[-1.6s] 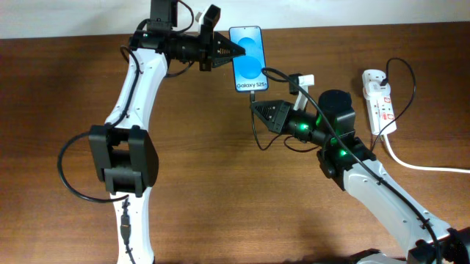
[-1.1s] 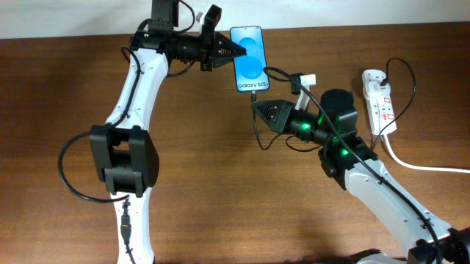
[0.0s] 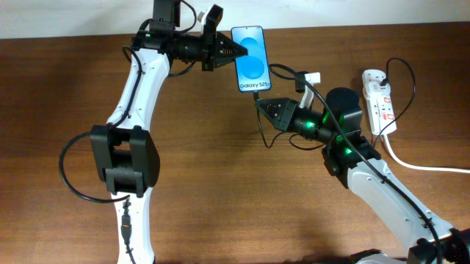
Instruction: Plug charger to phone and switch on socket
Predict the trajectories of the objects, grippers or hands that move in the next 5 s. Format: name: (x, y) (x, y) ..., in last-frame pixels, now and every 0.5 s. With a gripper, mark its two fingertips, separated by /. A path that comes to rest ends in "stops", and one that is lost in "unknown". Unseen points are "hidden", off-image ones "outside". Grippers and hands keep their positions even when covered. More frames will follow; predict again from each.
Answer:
blue-screen Galaxy smartphone: (251, 59) (242, 78) (232, 96) (225, 109) (224, 111) stops
black charger cable: (334, 134) (330, 137) (325, 139) stops
robot's left gripper: (247, 53)/(247, 52) (245, 56)/(245, 55) (225, 93)/(225, 93) (222, 103)/(226, 101) (214, 108)/(225, 103) (192, 104)/(211, 101) (162, 52)/(190, 48) (156, 56)/(191, 50) stops
robot's right gripper: (258, 102)/(259, 102) (261, 98)/(267, 100) (298, 100)/(305, 107) (297, 106)/(305, 112) (297, 107)/(306, 115) (296, 118)/(309, 128) (318, 102)/(341, 110) (434, 94)/(457, 114) (442, 105)/(461, 126) (449, 87)/(467, 109) (435, 88)/(451, 109)

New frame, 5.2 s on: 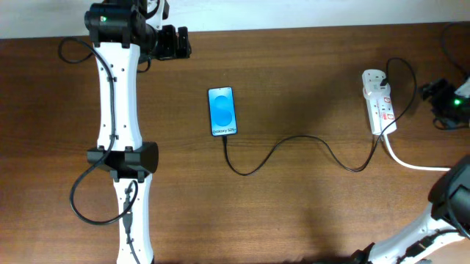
robot's right gripper: (416, 88)/(432, 108) (397, 96)/(416, 114) (391, 96)/(410, 113) (387, 97)/(408, 113) (387, 99)/(408, 114) (386, 100)/(408, 115) (385, 100)/(410, 117) (432, 94)/(460, 117) (422, 41)/(459, 57) (382, 82)/(423, 91) (377, 112)/(421, 115)

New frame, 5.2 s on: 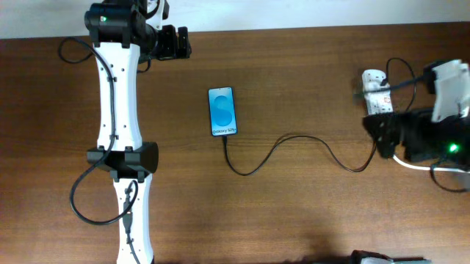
robot's left gripper: (156, 56)/(191, 51) (156, 56)/(191, 51) (156, 56)/(191, 51) (156, 56)/(191, 51) (156, 56)/(191, 51) (156, 56)/(191, 51) (156, 57)/(191, 51) (157, 70)/(191, 66) (139, 93)/(177, 90) (120, 151)/(161, 147) (120, 154)/(160, 152)
robot's right gripper: (363, 120)/(408, 110) (342, 121)/(391, 102) (328, 147)/(372, 133) (336, 151)/(380, 145) (332, 160)/(371, 155) stops

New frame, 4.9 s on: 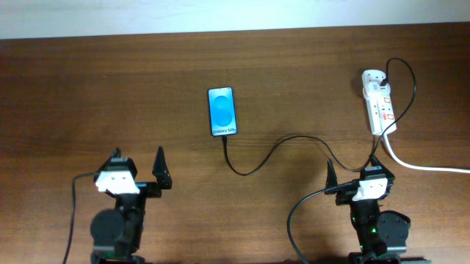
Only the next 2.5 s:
robot's left gripper: (119, 151)/(160, 149) (118, 153)/(159, 152) (115, 158)/(156, 155) (125, 169)/(163, 166) stops

